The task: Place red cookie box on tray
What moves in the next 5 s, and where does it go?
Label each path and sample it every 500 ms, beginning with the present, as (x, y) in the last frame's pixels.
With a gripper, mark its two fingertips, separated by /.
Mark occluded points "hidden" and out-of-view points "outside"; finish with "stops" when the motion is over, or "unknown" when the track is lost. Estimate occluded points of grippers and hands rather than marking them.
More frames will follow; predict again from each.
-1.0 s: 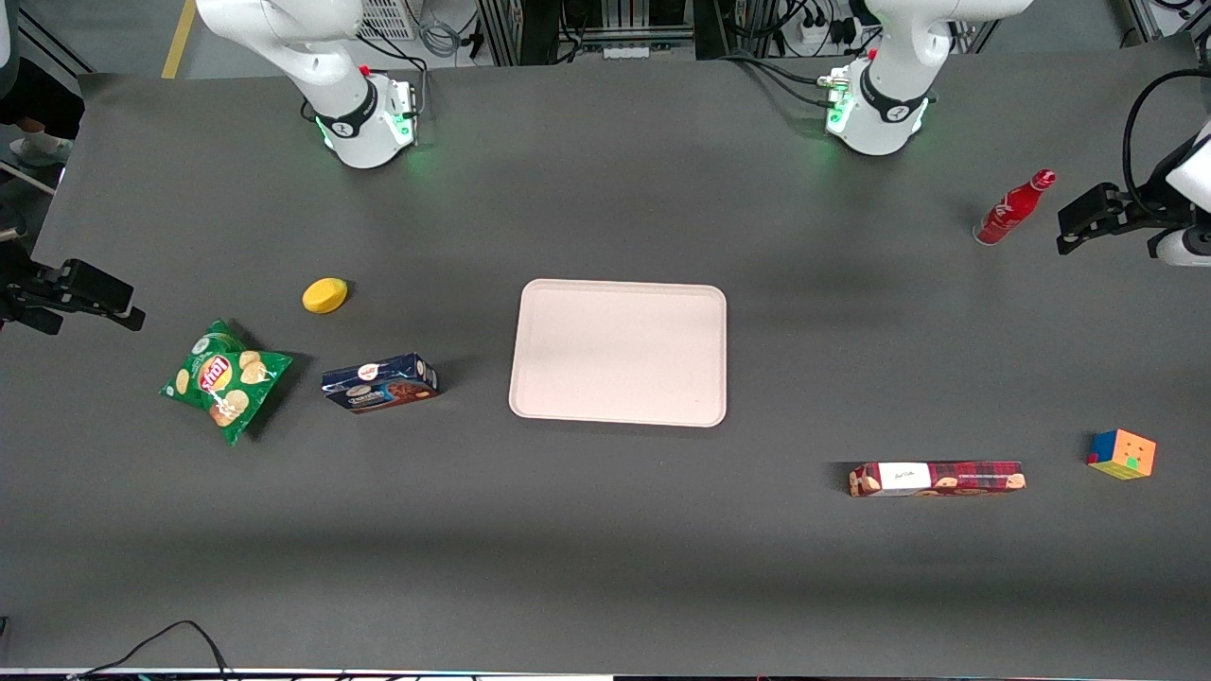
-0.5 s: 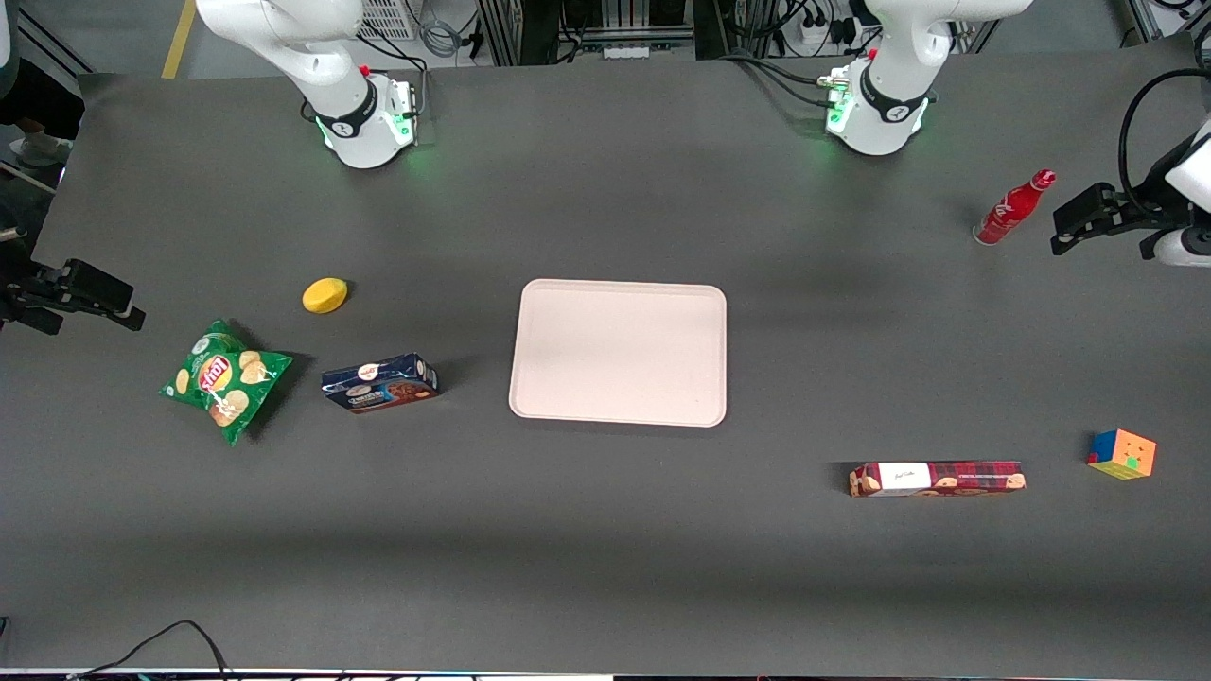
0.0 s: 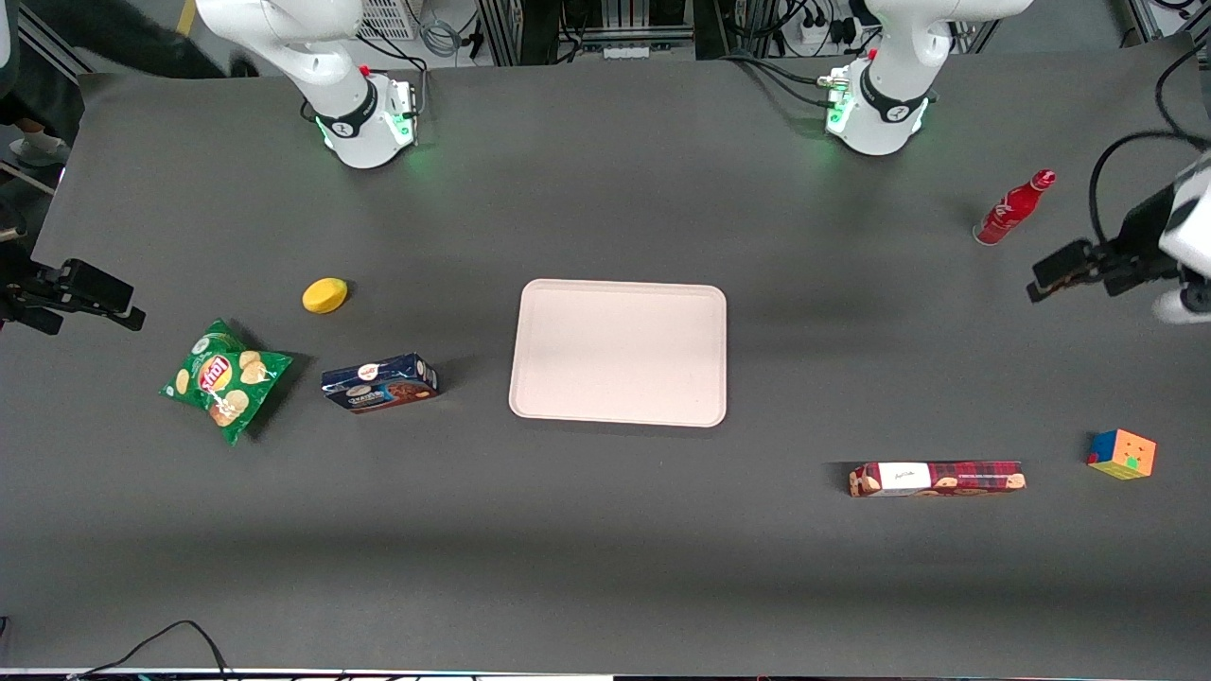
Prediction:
red cookie box: (937, 479) (937, 479) (937, 479) (937, 479) (937, 479) (937, 479) (937, 479) (934, 483) (910, 451) (833, 388) (725, 351)
gripper: (1031, 298)/(1102, 291) (1012, 384)/(1064, 362) (973, 461)/(1008, 424) (935, 495)/(967, 457) (932, 499)/(958, 457) (928, 501)/(953, 459) (928, 502)/(950, 463) (932, 488)/(939, 478) (914, 456)/(923, 450) (838, 391)/(851, 388) (702, 342)/(715, 341)

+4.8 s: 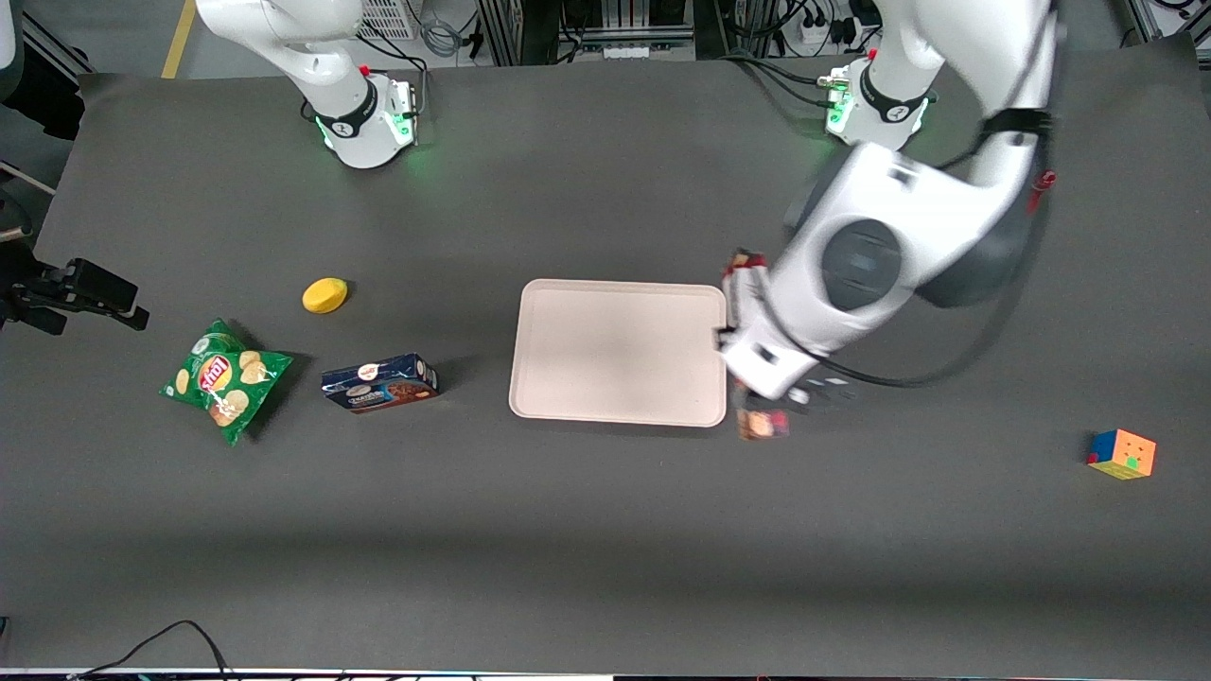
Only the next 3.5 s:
red cookie box: (755, 346) (678, 359) (698, 341) stops
gripper: (746, 351)/(759, 350) (671, 355)/(683, 355) (694, 336)/(705, 337) (696, 343)/(706, 344) (690, 345)/(706, 346) (675, 345)/(719, 349) (719, 363)/(783, 363) (928, 345)/(1004, 350)

